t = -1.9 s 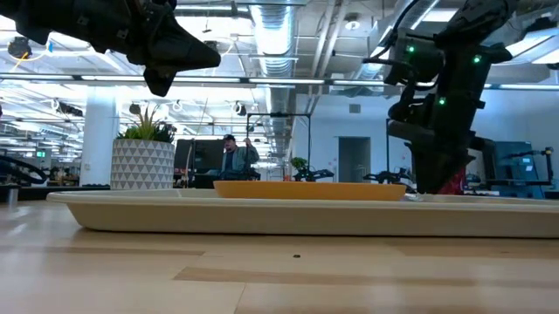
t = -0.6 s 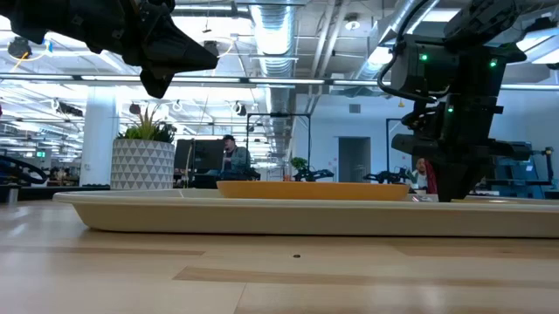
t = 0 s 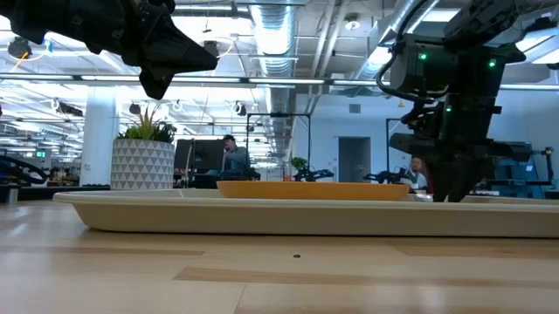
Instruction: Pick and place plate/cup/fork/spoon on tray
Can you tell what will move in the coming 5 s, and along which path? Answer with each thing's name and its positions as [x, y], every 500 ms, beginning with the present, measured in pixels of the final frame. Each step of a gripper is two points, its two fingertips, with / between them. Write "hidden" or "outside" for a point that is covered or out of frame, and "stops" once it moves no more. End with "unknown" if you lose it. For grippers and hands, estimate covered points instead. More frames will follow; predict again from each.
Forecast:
pink textured cup: [446, 174] [446, 174] [446, 174] [446, 174] [444, 164] [367, 129] [296, 135] [273, 157] [272, 164] [269, 166] [267, 167]
robot's left gripper: [216, 64]/[216, 64] [215, 67]/[215, 67] [215, 67]/[215, 67] [215, 67]/[215, 67] [214, 71]/[214, 71] [197, 77]/[197, 77] [197, 92]/[197, 92] [194, 98]/[194, 98] stops
robot's right gripper: [439, 203]/[454, 203] [438, 178]/[453, 178] [447, 143]/[453, 141] [445, 157]/[455, 148] [441, 164]/[442, 163] [371, 111]/[371, 111] [280, 124]/[280, 124] [272, 153]/[272, 153] [274, 157]/[274, 157] [269, 155]/[269, 155] [269, 121]/[270, 123]

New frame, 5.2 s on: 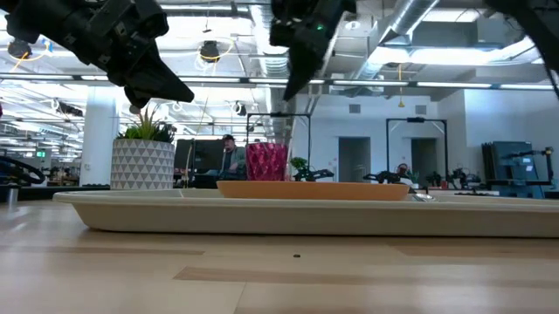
pink textured cup: [267, 167] [267, 167] [267, 167] [267, 167] [267, 167] [267, 167] [267, 167] [266, 167] [257, 163] [235, 146] [207, 146]
robot's left gripper: [193, 98]/[193, 98] [189, 158]/[189, 158] [191, 191]/[191, 191] [191, 191]/[191, 191] [198, 179]/[198, 179] [249, 116]/[250, 115] [272, 128]/[274, 135] [260, 146]/[262, 152] [259, 153]/[258, 155] [244, 123]/[244, 123] [201, 130]/[201, 130]
robot's right gripper: [287, 100]/[287, 102] [321, 111]/[321, 111] [346, 75]/[346, 75] [347, 73]/[347, 73] [347, 73]/[347, 73] [348, 74]/[348, 74] stops

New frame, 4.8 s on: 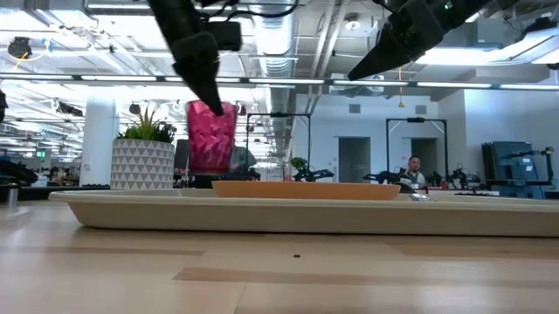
pink textured cup: [211, 137] [201, 159] [209, 166] stops
robot's left gripper: [219, 115]/[219, 115] [212, 134]/[213, 134] [219, 144]/[219, 144] [219, 139]/[220, 139] [202, 85]/[199, 82] [85, 76]/[84, 76] [88, 157]/[88, 157] [105, 149]/[105, 149] [102, 154]/[102, 154] [149, 205]/[149, 205] [149, 199]/[149, 199]
robot's right gripper: [350, 78]/[350, 78] [348, 79]/[348, 79] [348, 79]/[348, 80] [349, 80]/[349, 80] [367, 108]/[367, 108] [372, 97]/[371, 97] [371, 97]/[371, 97] [372, 77]/[372, 77] [380, 68]/[380, 68] [379, 72]/[379, 72] [379, 73]/[379, 73]

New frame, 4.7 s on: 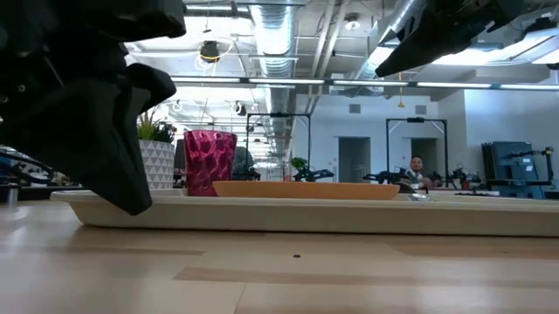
fork with peach handle: hidden hidden hidden hidden hidden hidden [30, 146] [130, 99] [230, 80] [262, 62] [289, 48]
robot's left gripper: [147, 207]/[147, 207] [127, 120]/[127, 120] outside outside outside outside outside [115, 87]/[115, 83] [280, 50]/[282, 48] [297, 28]/[299, 26] [296, 28]/[298, 25]
robot's right gripper: [379, 73]/[379, 73] [380, 73]/[379, 73] [379, 72]/[379, 73] [379, 72]/[379, 72] [379, 71]/[378, 72] [385, 68]/[385, 69] [395, 59]/[395, 60] [379, 52]/[379, 53] [374, 27]/[375, 41] [342, 5]/[346, 29] outside/[303, 22]

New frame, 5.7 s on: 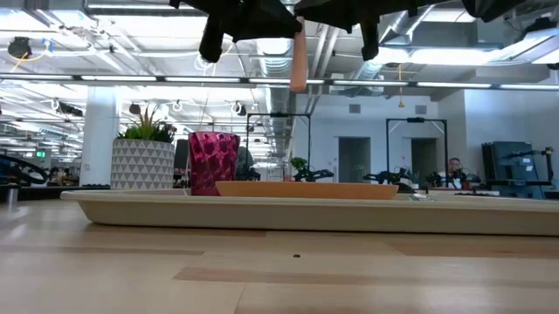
fork with peach handle: [299, 51] [356, 53] [422, 150] [419, 169] [423, 183] [432, 192] [441, 197] stops
robot's left gripper: [298, 28]/[299, 26] [280, 37]/[288, 27] [281, 23]/[285, 18] [284, 18]/[285, 16] [287, 12]/[288, 10] [287, 10]/[289, 8] [287, 10]/[289, 8] [286, 13]/[287, 11] [285, 17]/[285, 17] [260, 31]/[260, 31] [245, 46]/[245, 46]
robot's right gripper: [295, 15]/[296, 16] [343, 22]/[343, 23] [404, 132]/[404, 132] [401, 155]/[401, 155] [395, 168]/[395, 168] [402, 188]/[403, 189] [403, 189]/[408, 194] [412, 179]/[416, 180] [425, 163]/[427, 163] [421, 162]/[428, 165] [410, 152]/[415, 155]

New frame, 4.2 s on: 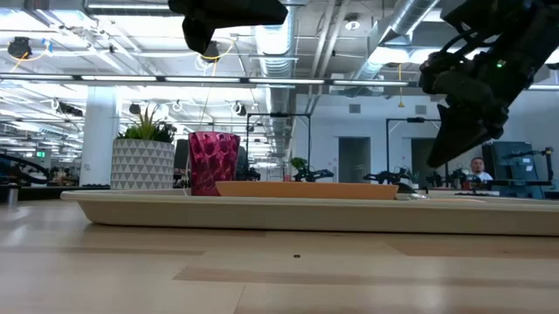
metal spoon: [441, 199] [441, 199] [441, 199] [441, 199] [441, 199] [441, 199] [441, 199] [441, 199] [439, 199] [434, 198] [429, 198]
robot's left gripper: [285, 17]/[285, 17] [246, 42]/[246, 42] [244, 47]/[244, 47] [244, 47]/[244, 47] [245, 46]/[245, 46] [245, 47]/[245, 47] [244, 50]/[244, 50] [244, 51]/[244, 51] [244, 50]/[244, 50] [245, 47]/[245, 47] [246, 24]/[246, 24]
robot's right gripper: [428, 164]/[431, 165] [418, 158]/[427, 163] [418, 161]/[421, 161] [423, 164]/[425, 163] [419, 170]/[424, 171] [424, 180]/[430, 180] [427, 185]/[434, 184] [424, 185]/[432, 185] [428, 210]/[435, 209] [422, 195]/[426, 196] [424, 204]/[433, 207]

